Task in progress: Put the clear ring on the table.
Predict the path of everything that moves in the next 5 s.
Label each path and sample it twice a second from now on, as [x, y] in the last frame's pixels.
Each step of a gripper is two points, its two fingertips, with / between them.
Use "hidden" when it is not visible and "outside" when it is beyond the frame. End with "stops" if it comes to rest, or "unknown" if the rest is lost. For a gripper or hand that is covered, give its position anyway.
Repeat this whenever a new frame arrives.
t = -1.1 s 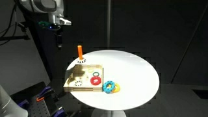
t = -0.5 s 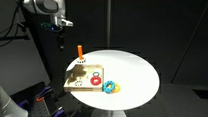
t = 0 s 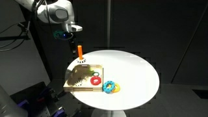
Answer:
gripper: [74, 55]/[72, 52] [78, 59]/[76, 55] [80, 64]/[79, 60] [85, 73]/[84, 67] [85, 79]/[84, 73] [85, 82]/[84, 76] [85, 82]/[84, 76] [86, 81]/[85, 75] [85, 82]/[85, 76] [84, 84]/[84, 77] [84, 85]/[84, 79]

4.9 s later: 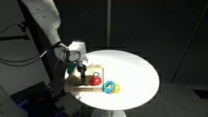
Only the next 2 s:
clear ring: [84, 80] [88, 77] [95, 73] [104, 74] [110, 79]
gripper: [84, 85]/[84, 79] [87, 81]/[87, 79] [95, 76]/[95, 74] [104, 78]/[104, 76] [109, 83]/[109, 80]

